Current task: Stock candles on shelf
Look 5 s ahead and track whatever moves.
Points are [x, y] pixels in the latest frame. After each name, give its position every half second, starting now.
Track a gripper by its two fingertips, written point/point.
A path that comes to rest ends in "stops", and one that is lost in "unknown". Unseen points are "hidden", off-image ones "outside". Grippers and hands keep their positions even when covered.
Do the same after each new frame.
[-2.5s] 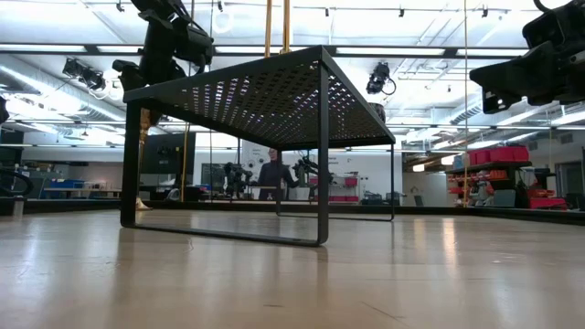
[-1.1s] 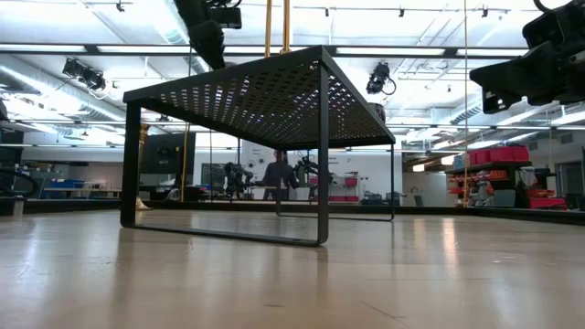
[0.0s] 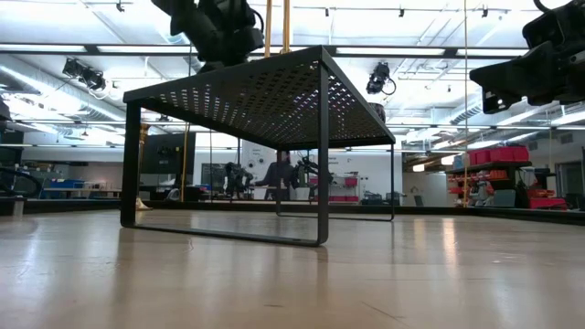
robot's left gripper: [270, 106]/[254, 113] [287, 108]/[266, 115] [294, 115]/[274, 123] [293, 117]/[273, 124] [292, 117]/[274, 125] [293, 124]/[273, 132] [289, 124]/[270, 131] [264, 116]/[249, 118] [258, 107]/[247, 105] [240, 97]/[235, 92] [231, 110]/[228, 105]

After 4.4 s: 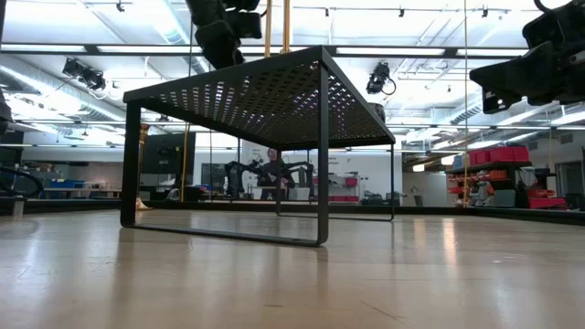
robot's left gripper: [244, 95]/[238, 90] [234, 106]/[232, 100] [200, 108]/[205, 106] [145, 103]/[161, 112] [130, 110]/[155, 119] [131, 110]/[161, 118] [127, 111]/[160, 121] [125, 124]/[160, 134] [130, 129]/[159, 135] [135, 130]/[155, 135] [139, 132]/[152, 135]

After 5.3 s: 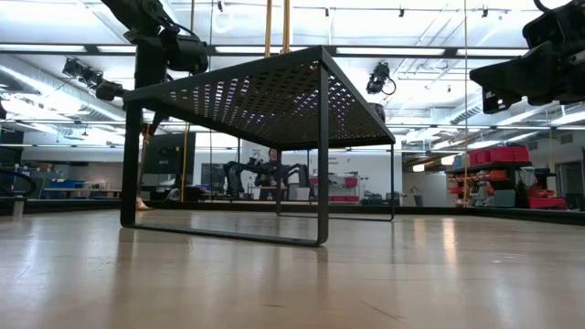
gold candlestick holder: [144, 169] [144, 168] [144, 168] [144, 168] [144, 168] [145, 168] [145, 168] [146, 167] [154, 161] [169, 143] [190, 118]
robot's left gripper: [141, 133]/[151, 135] [144, 133]/[149, 134] [146, 135]/[154, 137] [138, 135]/[164, 139] [133, 127]/[161, 133] [136, 127]/[160, 132] [140, 127]/[156, 131] [141, 127]/[156, 131] [148, 125]/[163, 128] [164, 106]/[178, 109] [187, 77]/[201, 79]

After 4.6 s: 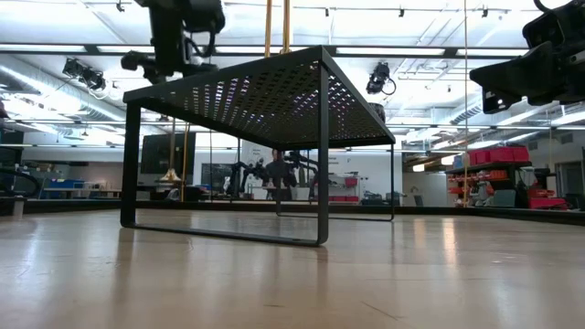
gold candlestick holder: [173, 139] [194, 112] [197, 90] [198, 64] [195, 42] [190, 23] [197, 20] [194, 18] [212, 29] [207, 29] [204, 28]
robot's left gripper: [168, 101]/[182, 103] [192, 71]/[205, 73] [197, 47]/[209, 48] [194, 17]/[203, 13] outside outside outside outside outside outside outside

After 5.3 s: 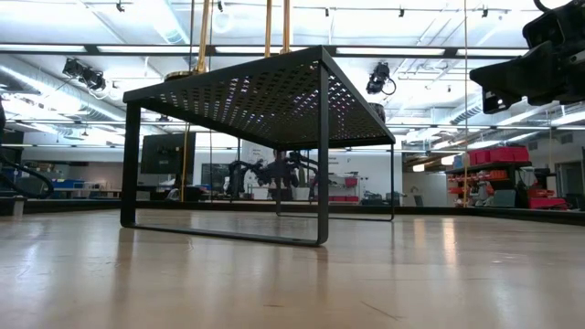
robot's left gripper: outside outside outside outside outside outside outside outside outside [161, 25]/[149, 9] [159, 61]/[156, 58]

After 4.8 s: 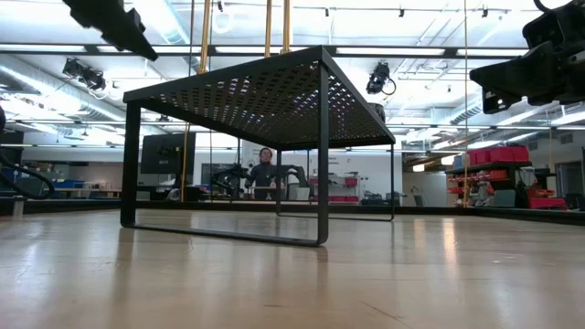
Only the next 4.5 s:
robot's left gripper: [156, 54]/[150, 48] [162, 72]/[162, 72] [170, 81]/[170, 81] [161, 90]/[161, 90] [151, 95]/[151, 95] [140, 97]/[140, 97] [143, 88]/[143, 88] [153, 80]/[153, 80] [148, 79]/[147, 79] [148, 77]/[148, 76]

